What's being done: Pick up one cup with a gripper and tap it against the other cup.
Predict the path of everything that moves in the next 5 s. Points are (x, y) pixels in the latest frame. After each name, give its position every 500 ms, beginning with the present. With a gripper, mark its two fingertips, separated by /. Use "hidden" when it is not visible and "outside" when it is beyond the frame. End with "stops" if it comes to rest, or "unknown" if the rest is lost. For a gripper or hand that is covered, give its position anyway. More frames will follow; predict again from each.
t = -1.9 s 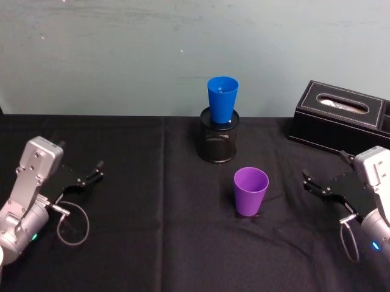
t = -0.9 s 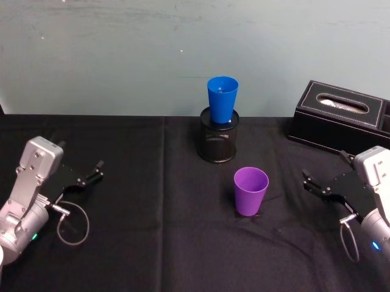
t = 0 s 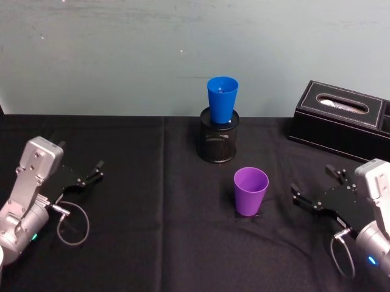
robot's right gripper: (294, 189)/(327, 170) (280, 201)/(311, 183) (263, 205)/(293, 186) (249, 208)/(278, 187) (241, 202)/(269, 181) (235, 195)/(262, 174) (235, 196)/(262, 175) (238, 193)/(258, 177) stops

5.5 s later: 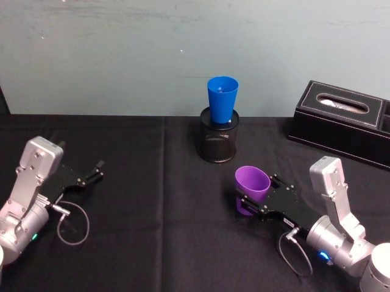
purple plastic cup: (251, 189) (253, 183) (257, 171) (265, 157) (270, 152) (271, 151) (271, 151) (266, 141) (261, 129) (257, 120) (253, 114)
robot's right gripper: (238, 193)/(258, 177) (240, 187)/(260, 171) (243, 175)/(264, 159) (252, 157)/(276, 143) (256, 154)/(280, 140) (255, 154)/(279, 140) (255, 154)/(279, 140) (253, 145)/(276, 132) (247, 131)/(270, 119) (242, 121)/(265, 109) (238, 115)/(260, 103)

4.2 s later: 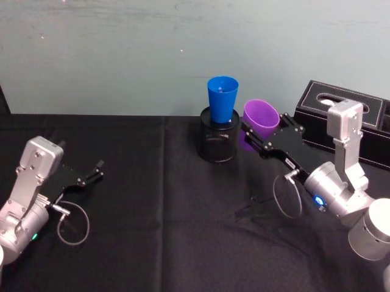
purple plastic cup: (259, 124) (255, 118) (250, 112) (245, 107) (241, 103) (239, 100) (238, 100) (241, 104) (246, 110) (250, 114) (251, 115)
robot's right gripper: (244, 125)/(267, 113) (242, 118)/(264, 107) (235, 113)/(257, 101) (230, 107)/(252, 94) (227, 105)/(248, 92) (226, 101)/(247, 88) (224, 101)/(245, 88) (227, 107)/(249, 93) (231, 113)/(252, 99) (236, 116)/(259, 102) (237, 117)/(259, 103)

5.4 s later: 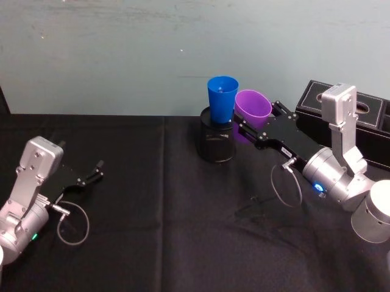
purple plastic cup: (251, 115) (252, 116) (252, 117) (257, 126) (261, 134) (263, 144) (262, 155) (261, 164) (260, 172) (258, 179) (257, 187)
robot's right gripper: (236, 117)/(259, 103) (236, 117)/(259, 103) (238, 120)/(260, 105) (244, 126)/(267, 110) (247, 136)/(269, 120) (247, 147)/(269, 131) (248, 161)/(269, 146) (247, 167)/(269, 151) (246, 174)/(268, 159) (244, 182)/(265, 167) (243, 189)/(263, 174)

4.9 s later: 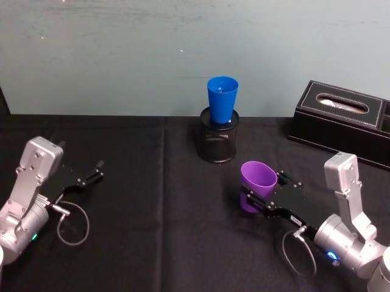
purple plastic cup: (257, 186) (254, 191) (254, 193) stops
robot's right gripper: (244, 188)/(264, 173) (240, 194)/(260, 178) (240, 196)/(260, 181) (241, 195)/(260, 180) (241, 195)/(260, 180) (241, 195)/(260, 180) (241, 195)/(260, 180) (241, 195)/(260, 180) (239, 197)/(262, 179) (238, 199)/(265, 178) (237, 194)/(265, 173)

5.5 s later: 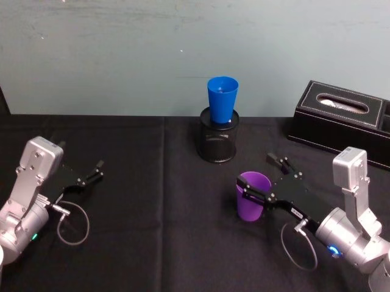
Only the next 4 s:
robot's right gripper: (239, 181)/(267, 159) (238, 181)/(267, 159) (245, 178)/(274, 158) (266, 169)/(297, 153) (285, 164)/(319, 151) (282, 165)/(314, 152) (274, 171)/(304, 159) (272, 177)/(302, 165) (272, 177)/(302, 165)

